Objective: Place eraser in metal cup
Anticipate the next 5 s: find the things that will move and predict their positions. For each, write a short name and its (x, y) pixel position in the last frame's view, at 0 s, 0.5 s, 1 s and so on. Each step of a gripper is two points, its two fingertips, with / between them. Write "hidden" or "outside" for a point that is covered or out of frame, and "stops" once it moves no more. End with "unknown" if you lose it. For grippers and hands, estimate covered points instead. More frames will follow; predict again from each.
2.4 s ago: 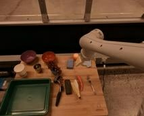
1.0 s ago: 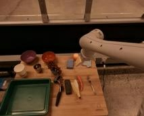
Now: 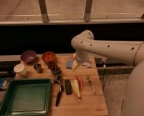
robot's right gripper: (75, 71)/(89, 64) (69, 76)/(82, 68) (62, 81)/(75, 73) (62, 81)/(75, 73) (62, 81)/(75, 73) (64, 80)/(74, 74) (62, 82)/(74, 75) (61, 84)/(72, 77) (61, 85)/(73, 78) (61, 86)/(73, 78) (62, 88)/(73, 82)

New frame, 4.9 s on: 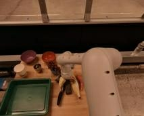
black-handled metal scoop: (60, 90) (62, 89) (63, 88) (63, 88) (63, 88) (63, 88) (63, 88) stops
robot's right gripper: (62, 88)/(73, 82) (63, 88)/(74, 81) (63, 88)/(74, 81) (63, 88)/(74, 81) (63, 88)/(74, 81) (63, 88)/(74, 81) (63, 88)/(74, 81) (63, 87)/(74, 81) (63, 87)/(74, 81) (63, 84)/(75, 77) (65, 79)/(78, 72)

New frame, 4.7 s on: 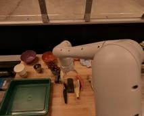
black rectangular eraser: (71, 86) (71, 86) (71, 86) (71, 86) (71, 86) (71, 86) (71, 86) (70, 86) (71, 85) (67, 78) (62, 71)
black-handled metal scoop: (63, 89) (63, 89) (63, 89) (63, 89) (61, 90) (60, 92) (60, 92) (59, 93) stops
robot's right gripper: (64, 82)/(76, 74) (66, 78)/(79, 72) (68, 81)/(80, 75) (67, 83)/(78, 77) (64, 85)/(75, 78) (63, 86)/(74, 79) (63, 87)/(74, 80) (66, 87)/(73, 83) (69, 84)/(70, 83) (69, 77)/(70, 77) (61, 68)/(62, 67)

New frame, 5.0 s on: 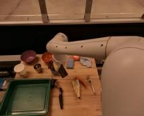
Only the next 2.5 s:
black rectangular eraser: (62, 71) (57, 62) (57, 60) (57, 60) (51, 56) (45, 52)
robot's right gripper: (61, 68)/(62, 67) (55, 59)/(55, 58) (55, 58)/(55, 58) (56, 58)/(57, 57) (48, 52)/(49, 51) (42, 50)/(42, 49)

